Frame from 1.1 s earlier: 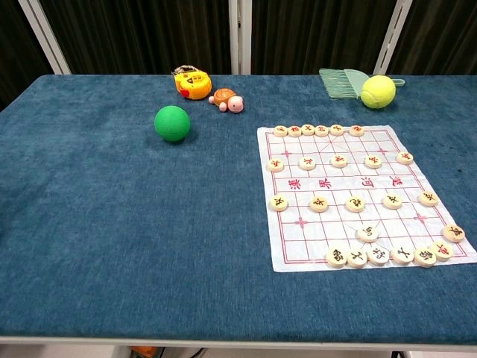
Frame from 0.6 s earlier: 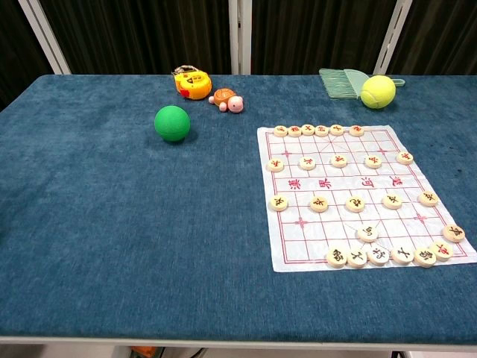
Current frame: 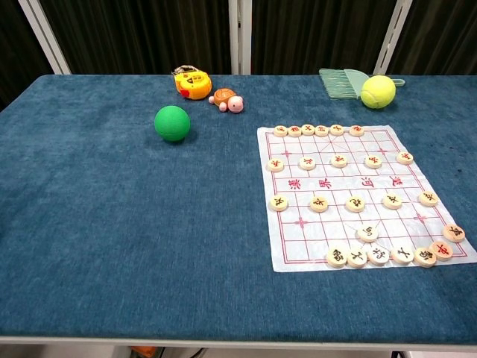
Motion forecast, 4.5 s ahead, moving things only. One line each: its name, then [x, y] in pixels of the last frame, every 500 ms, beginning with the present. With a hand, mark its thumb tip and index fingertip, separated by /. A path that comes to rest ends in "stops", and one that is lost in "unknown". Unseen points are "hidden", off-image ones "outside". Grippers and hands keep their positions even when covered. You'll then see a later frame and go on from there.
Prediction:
round wooden xiangqi piece with black elephant character: [425, 257] [425, 257] [425, 257] [425, 257] [426, 258] [439, 234] [476, 198] [470, 207] [453, 211] [440, 214]
right robot hand: outside [476, 268]/[427, 202] [446, 274]/[413, 227] [436, 272]/[412, 243] [432, 269]/[414, 250] [445, 248]/[427, 225] [476, 211]/[467, 189] [473, 219]/[461, 199] [461, 221]/[445, 202] [452, 222]/[435, 201]

